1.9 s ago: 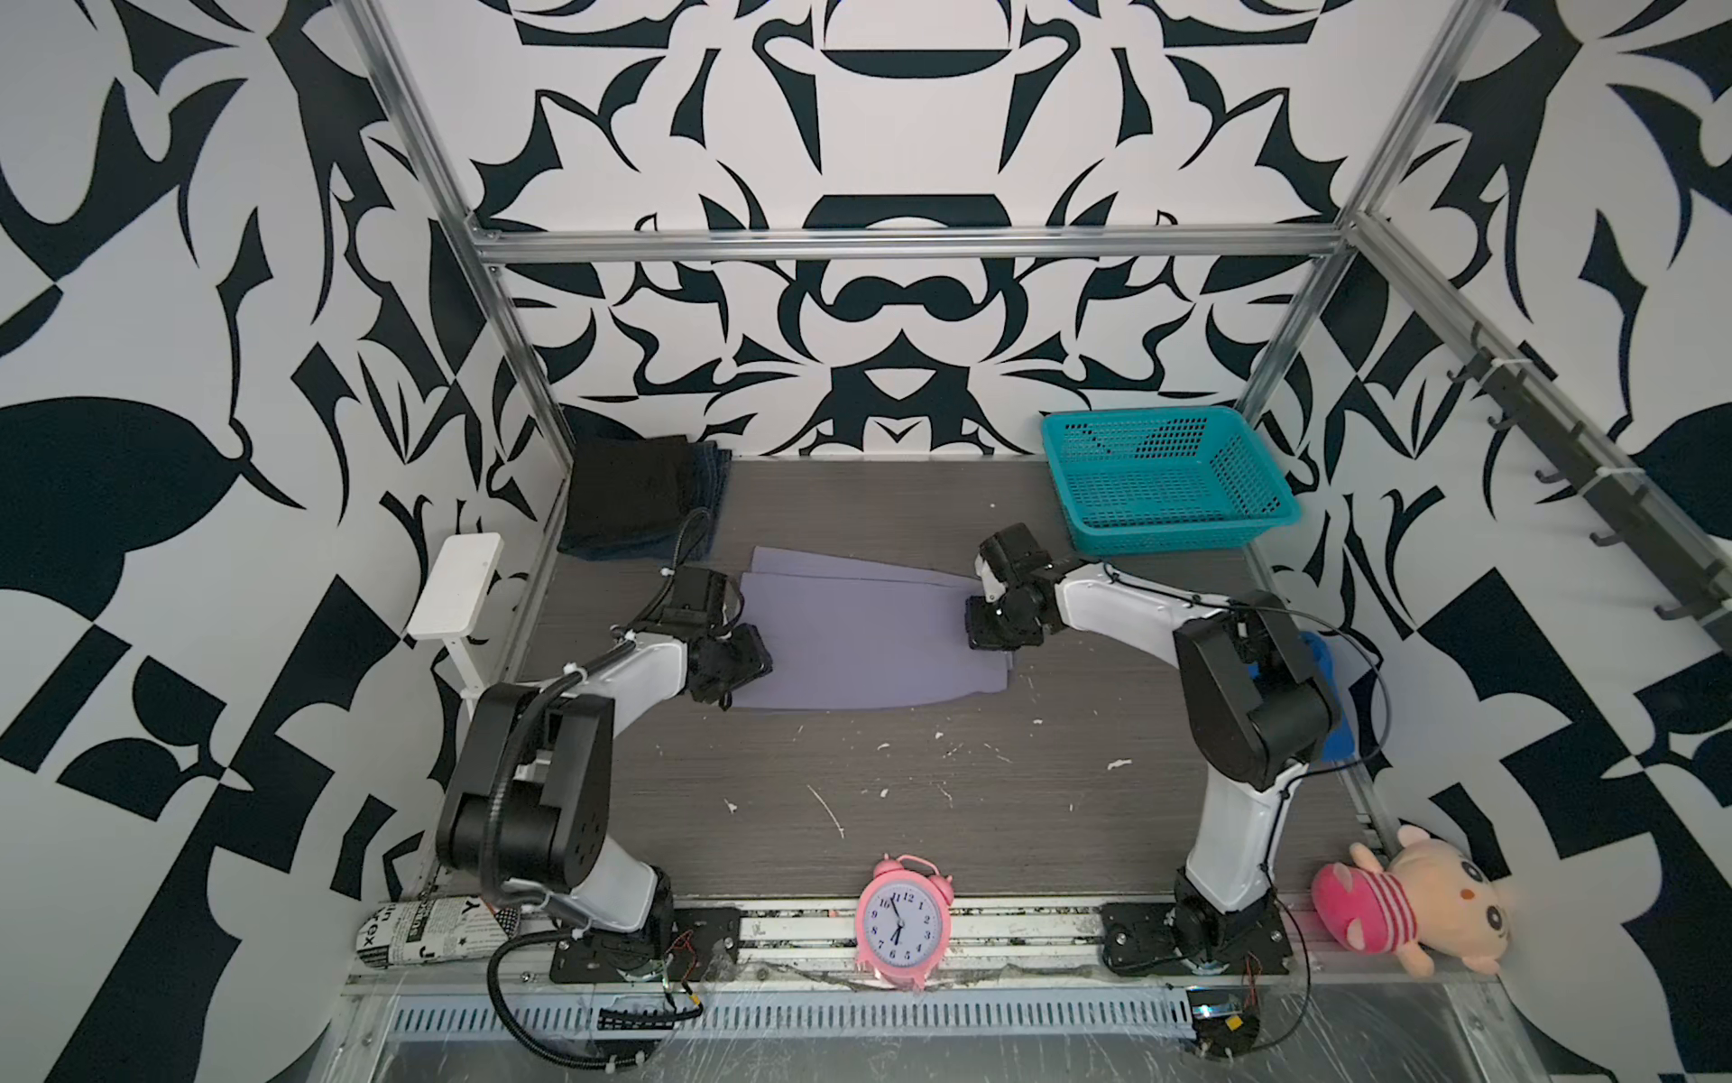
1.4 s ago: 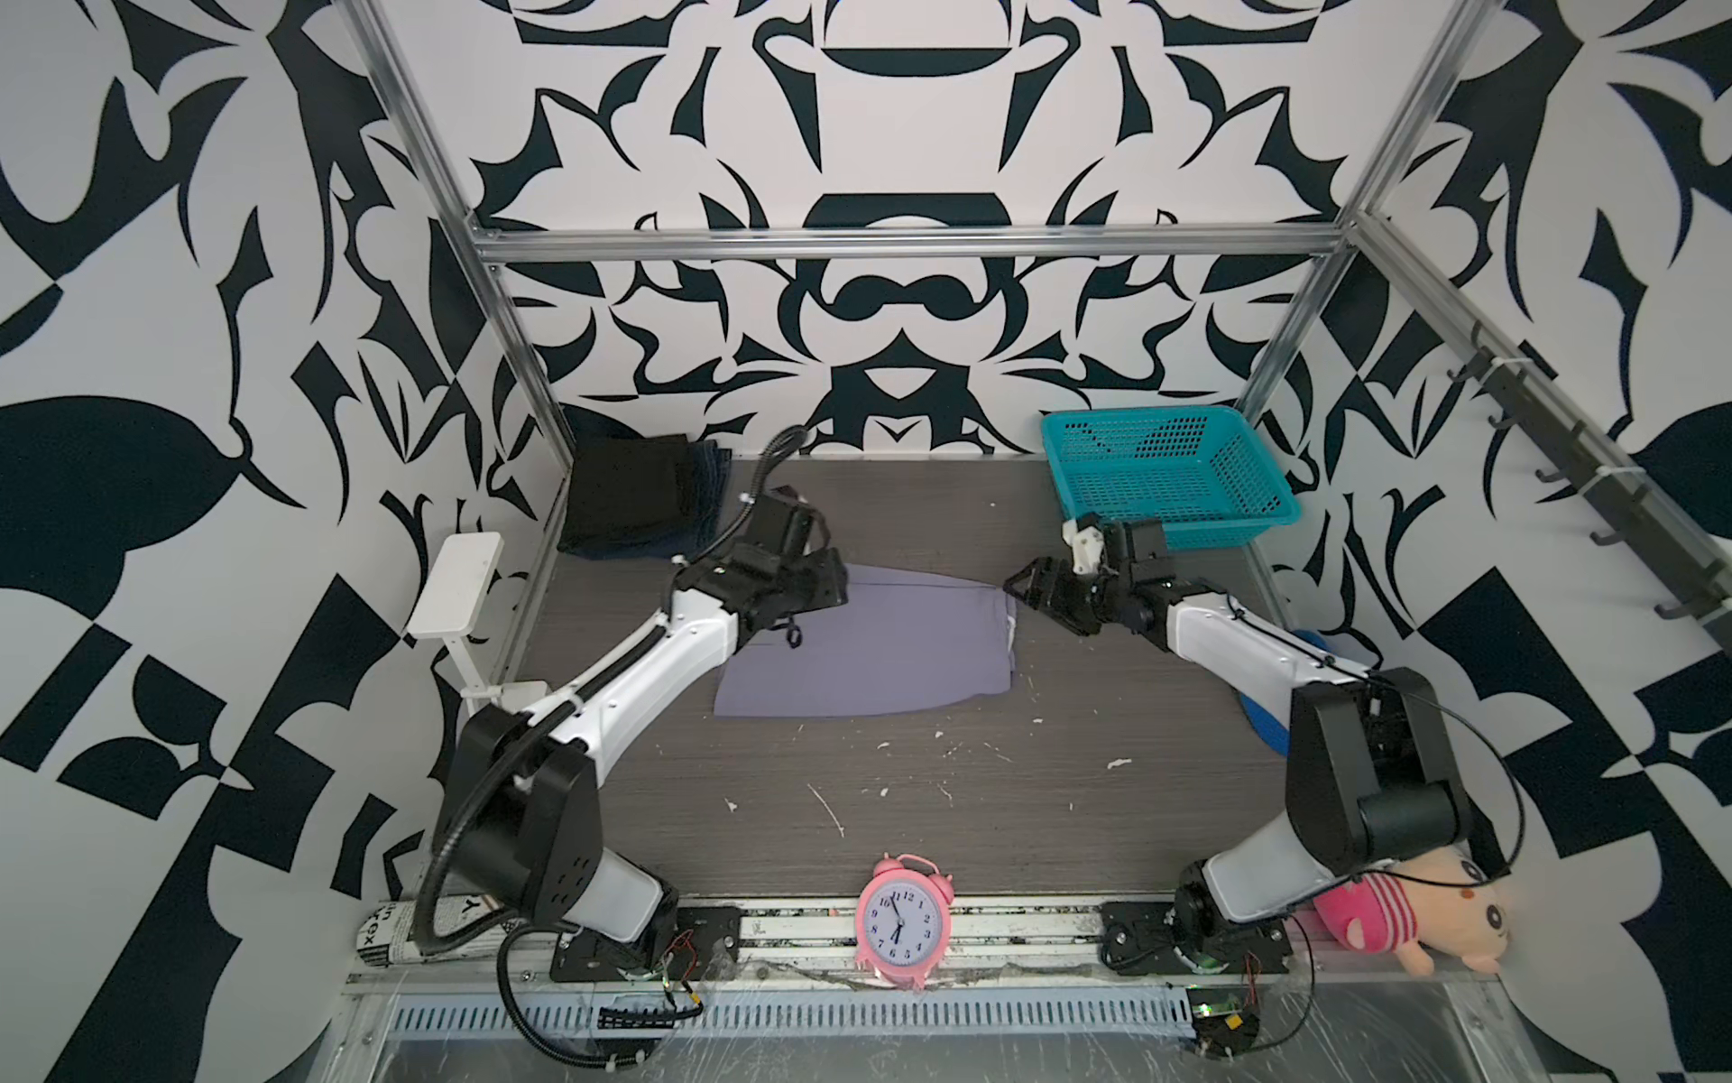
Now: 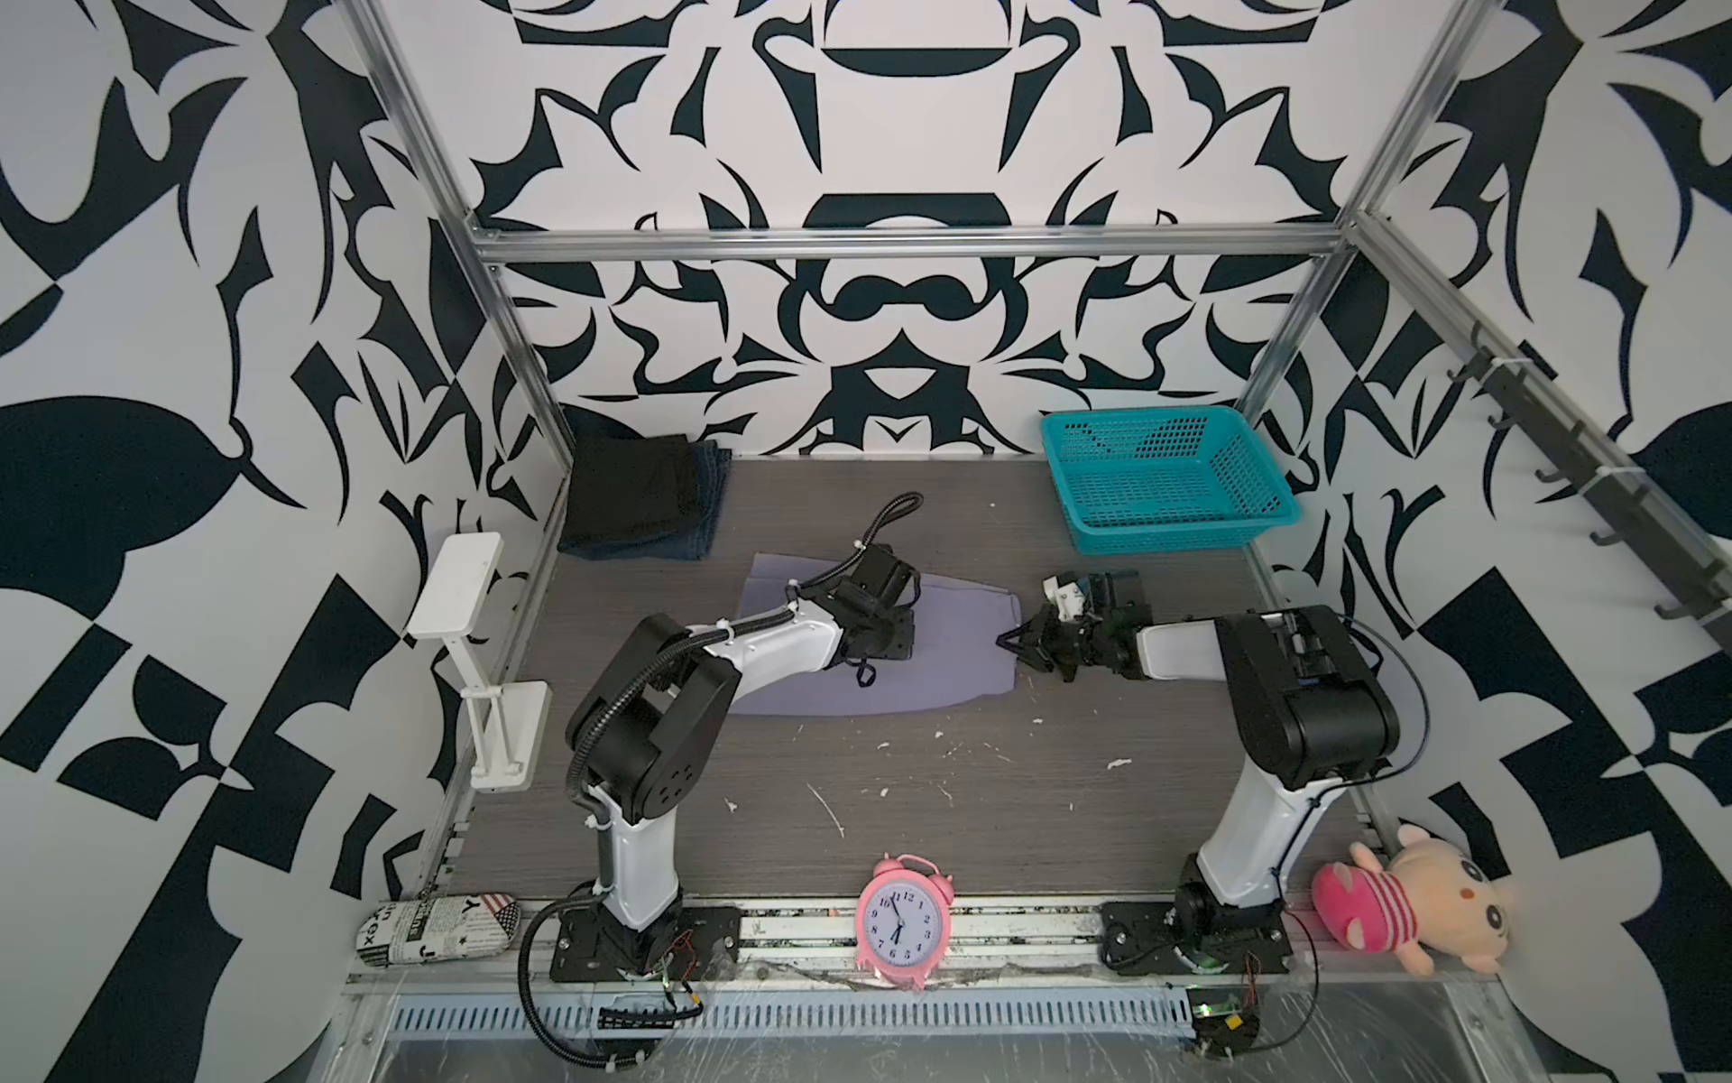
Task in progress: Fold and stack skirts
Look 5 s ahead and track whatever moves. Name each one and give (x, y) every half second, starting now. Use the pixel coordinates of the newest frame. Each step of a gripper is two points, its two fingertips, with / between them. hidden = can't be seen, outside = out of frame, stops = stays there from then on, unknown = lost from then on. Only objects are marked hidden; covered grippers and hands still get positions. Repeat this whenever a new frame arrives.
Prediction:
lavender skirt: (866, 636) (880, 633) (881, 625) (885, 625) (904, 617) (890, 617) (882, 620) stops
robot's left gripper: (881, 635)/(907, 637) (883, 647)/(904, 648) (877, 645)/(899, 646) (827, 612)/(852, 610) (854, 647)/(873, 647) (866, 649)/(884, 649) (791, 661)/(806, 656) (811, 649)/(821, 645) (790, 646)/(812, 640) (827, 582)/(871, 580) (846, 601)/(849, 601)
robot's right gripper: (999, 642)/(999, 642) (1013, 607)/(1014, 608) (949, 574)/(949, 574) (959, 573)/(960, 574) (988, 565)/(989, 566) (890, 556)/(891, 556) (879, 558)/(880, 558) (847, 562)/(848, 562) (821, 533)/(857, 530) (937, 587)/(973, 593) (874, 584)/(910, 578)

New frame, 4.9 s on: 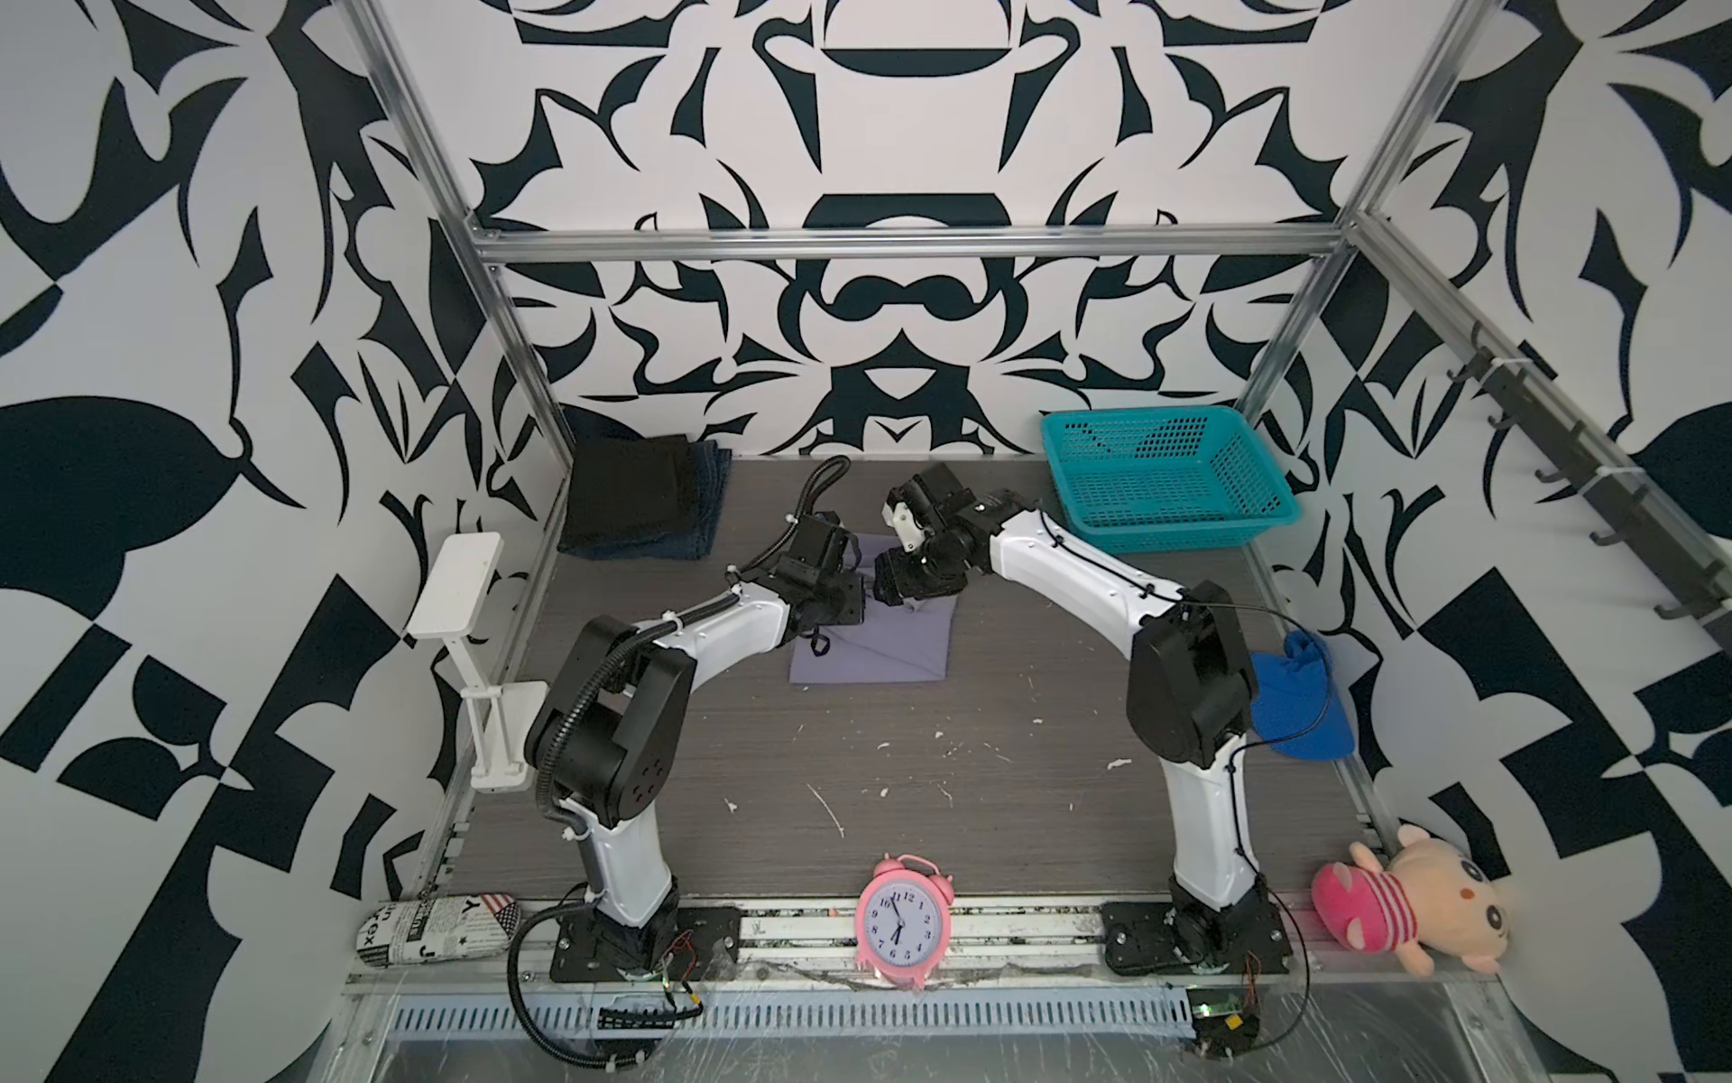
robot's left gripper: (842, 599)/(855, 598) (844, 612)/(846, 612) (849, 625)/(851, 625) (832, 619)/(861, 620) (870, 585)/(916, 602) (887, 601)/(927, 618) (885, 569)/(887, 570) (845, 529)/(852, 531) (803, 524)/(821, 526) (831, 605)/(865, 603) (835, 626)/(837, 626)
robot's right gripper: (875, 588)/(912, 582) (883, 592)/(909, 587) (898, 565)/(905, 564) (927, 605)/(935, 608) (928, 621)/(928, 621) stops

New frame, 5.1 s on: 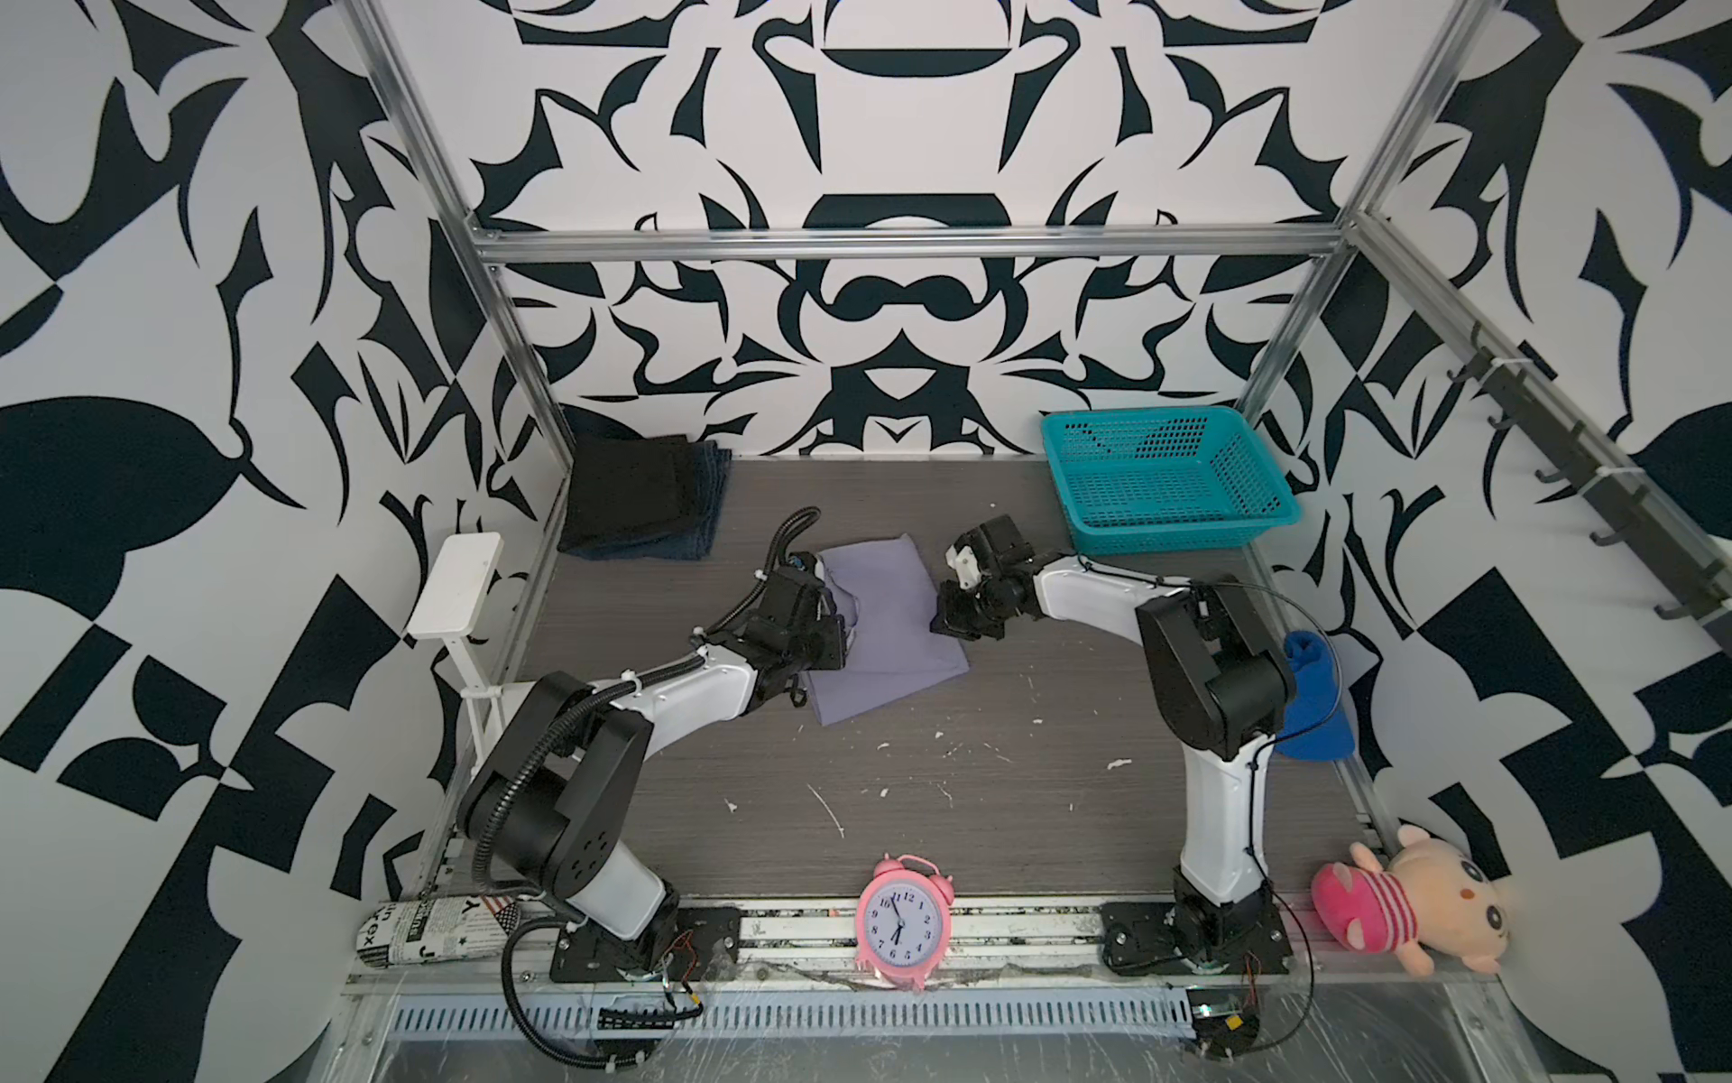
lavender skirt: (877, 628) (874, 634) (873, 633) (869, 631) (869, 631) (876, 625) (886, 618) (892, 611) (891, 609) (888, 604) (851, 572)
robot's left gripper: (832, 634)/(834, 634) (805, 634)/(834, 635) (804, 659)/(820, 658) (780, 653)/(810, 646) (746, 649)/(800, 617) (798, 655)/(843, 626) (820, 631)/(859, 608) (818, 629)/(864, 601) (803, 637)/(853, 606) (845, 609)/(879, 586) (849, 619)/(854, 615)
robot's right gripper: (931, 624)/(932, 624) (933, 621)/(938, 622) (855, 605)/(864, 605) (847, 673)/(850, 673) (842, 619)/(859, 619) (901, 608)/(919, 615) (894, 613)/(908, 617) (890, 616)/(897, 618) (888, 616)/(894, 617) (884, 615)/(888, 616) (871, 617)/(884, 620)

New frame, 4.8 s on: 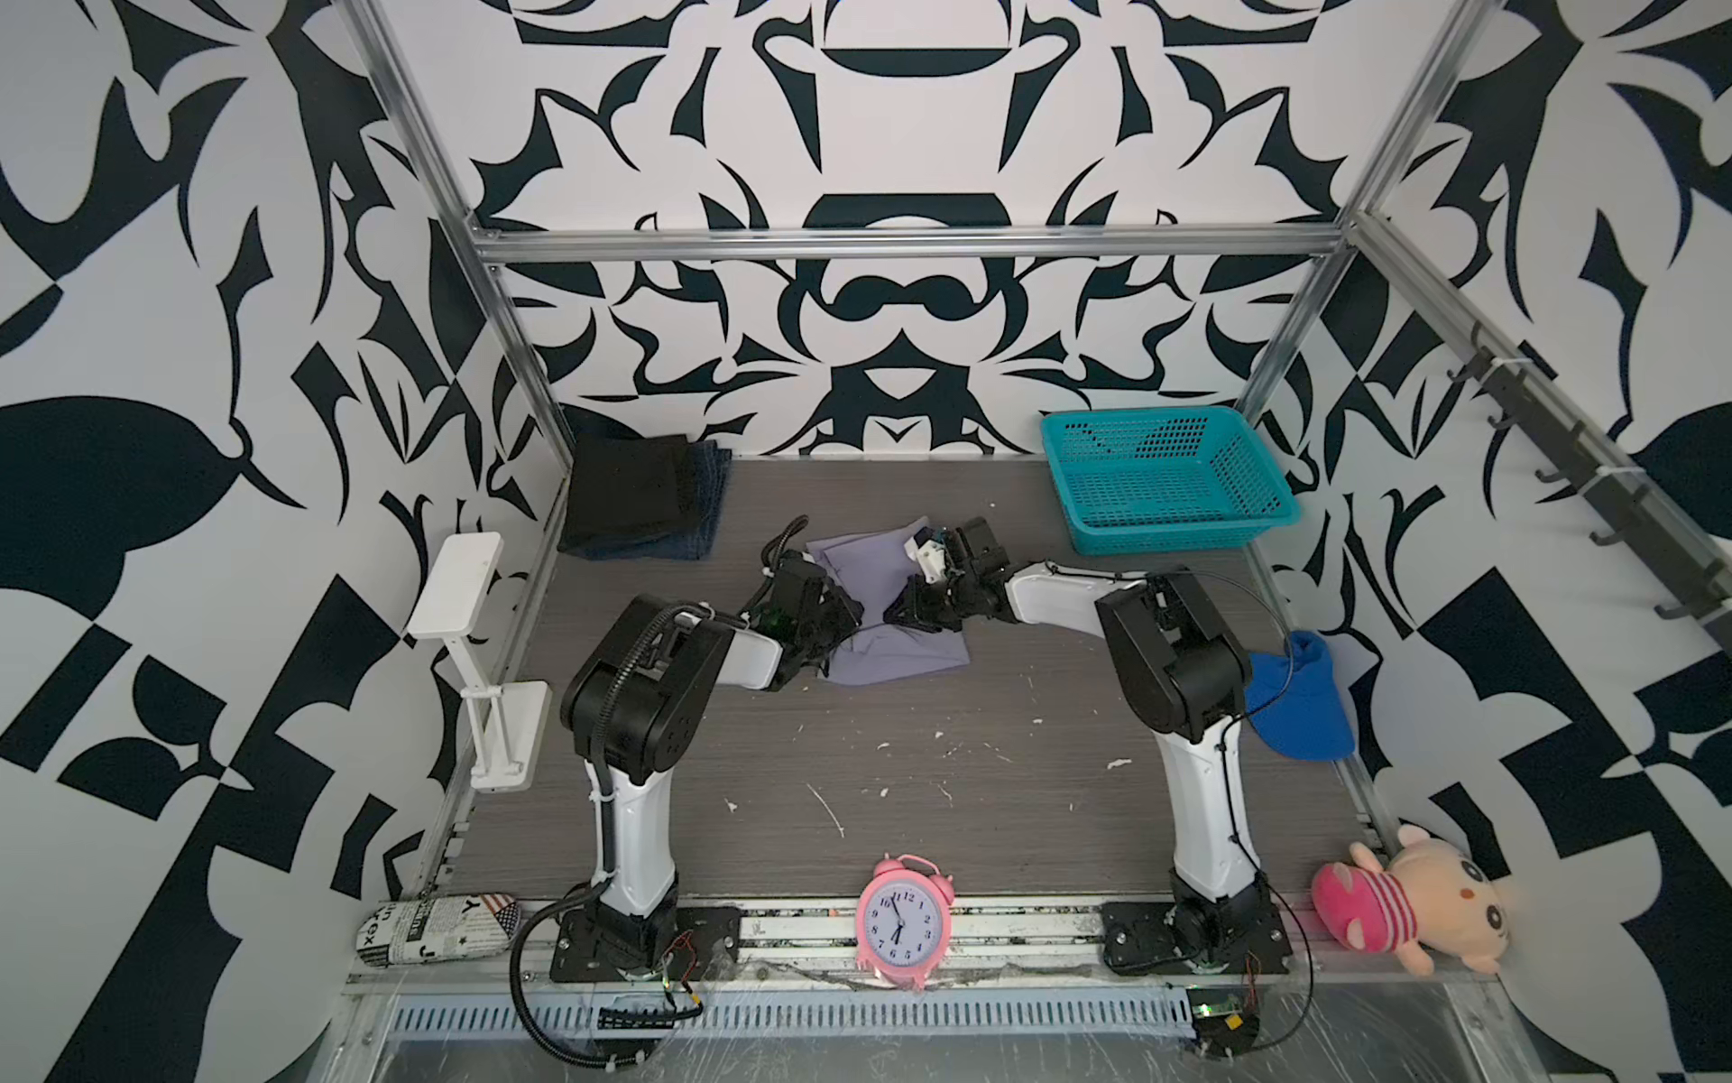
lavender skirt: (885, 601) (801, 527) (718, 453) (651, 446) (646, 453) (647, 458) (645, 463) stops
robot's left gripper: (858, 615)/(862, 612) (831, 573)/(837, 570) (719, 415)/(725, 416) (639, 418)/(645, 418) (640, 420)/(645, 420) (608, 438)/(614, 439) (557, 434)/(617, 446) (555, 341)/(630, 359) (662, 559)/(737, 557) (610, 656)/(683, 637) (626, 634)/(695, 623)
robot's right gripper: (881, 616)/(885, 617) (892, 576)/(915, 581) (932, 581)/(955, 588) (930, 591)/(953, 599) (931, 605)/(954, 613) (932, 598)/(955, 605) (918, 598)/(942, 604) (923, 580)/(950, 585) (1050, 563)/(1123, 563) (1099, 605)/(1171, 611) (1107, 621)/(1178, 628)

